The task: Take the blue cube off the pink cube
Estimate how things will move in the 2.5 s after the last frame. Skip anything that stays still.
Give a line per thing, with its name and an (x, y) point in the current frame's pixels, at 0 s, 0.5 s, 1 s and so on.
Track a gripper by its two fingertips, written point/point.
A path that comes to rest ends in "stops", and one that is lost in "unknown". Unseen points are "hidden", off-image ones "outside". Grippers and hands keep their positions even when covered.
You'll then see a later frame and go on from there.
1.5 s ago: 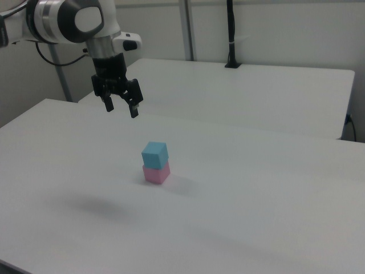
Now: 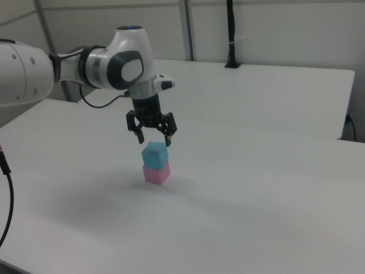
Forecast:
blue cube: (155, 155) (155, 155) (149, 155) (127, 154) (108, 155) (104, 164)
gripper: (170, 145)/(145, 143) (167, 149)/(143, 147) (165, 156)/(145, 154) (150, 150)/(137, 148) (113, 157)/(100, 155) (116, 147)/(95, 145)

